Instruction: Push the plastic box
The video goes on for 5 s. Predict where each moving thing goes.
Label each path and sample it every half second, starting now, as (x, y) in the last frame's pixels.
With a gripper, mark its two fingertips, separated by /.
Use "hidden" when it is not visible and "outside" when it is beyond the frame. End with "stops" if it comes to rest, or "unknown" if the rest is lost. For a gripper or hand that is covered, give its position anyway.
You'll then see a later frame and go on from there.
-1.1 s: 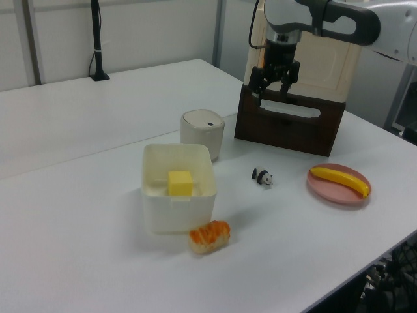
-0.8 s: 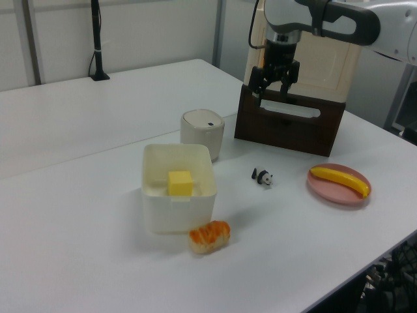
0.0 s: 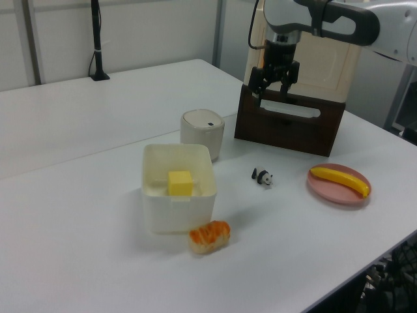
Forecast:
translucent white plastic box: (179, 188) (179, 188) (179, 188) (179, 188) (179, 188) (179, 188) (178, 188) (168, 187) (150, 186) (138, 184) (136, 183)
yellow cube: (180, 183) (180, 183) (180, 183) (180, 183) (180, 183) (180, 183) (179, 183) (172, 184) (162, 184) (153, 182) (150, 181)
gripper: (282, 99)/(259, 105) (283, 99)/(259, 105) (282, 101)/(258, 107) (268, 109)/(256, 120) (253, 122)/(254, 135) (233, 146)/(239, 160) (217, 163)/(224, 179) (209, 168)/(211, 186) (199, 172)/(194, 190) (185, 168)/(178, 188) (193, 149)/(186, 168)

